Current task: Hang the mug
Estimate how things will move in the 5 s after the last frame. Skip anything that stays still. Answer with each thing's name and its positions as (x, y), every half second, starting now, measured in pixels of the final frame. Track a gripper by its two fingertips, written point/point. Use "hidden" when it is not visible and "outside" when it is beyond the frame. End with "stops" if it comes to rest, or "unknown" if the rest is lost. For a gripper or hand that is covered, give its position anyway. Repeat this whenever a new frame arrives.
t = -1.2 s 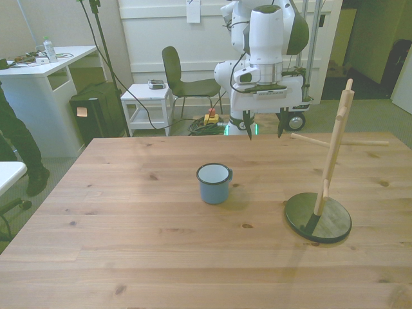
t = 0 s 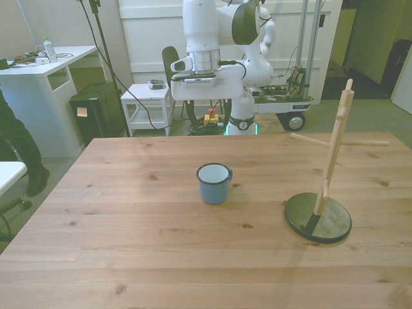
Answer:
blue enamel mug: (214, 183) (214, 183) (214, 183) (214, 183) (214, 183) (214, 183) (215, 183) (215, 183) (218, 183) (219, 181) (220, 160)
robot gripper: (196, 132)/(225, 131) (174, 141)/(202, 141) (158, 150)/(186, 151) (163, 158)/(192, 159) (170, 169)/(200, 169) (183, 178)/(214, 178) (192, 184)/(220, 182) (197, 185)/(217, 183) (200, 183)/(208, 183) (202, 182)/(206, 181) (202, 162)/(207, 160)

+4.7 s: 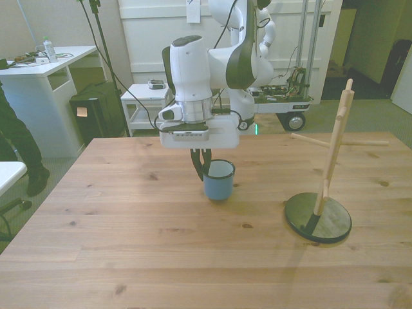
blue enamel mug: (219, 180) (220, 147) (223, 132) (230, 125) (244, 124) (256, 129) (272, 134) (281, 138) (287, 140) (294, 144) (302, 151)
robot gripper: (202, 181)/(206, 180) (203, 149)/(207, 147) (203, 133)/(208, 132) (209, 127)/(213, 125) (221, 126)/(227, 124) (234, 132)/(239, 129) (249, 137)/(254, 135) (259, 140)/(264, 138) (264, 144)/(270, 141) (265, 145)/(275, 143) (263, 144)/(283, 143)

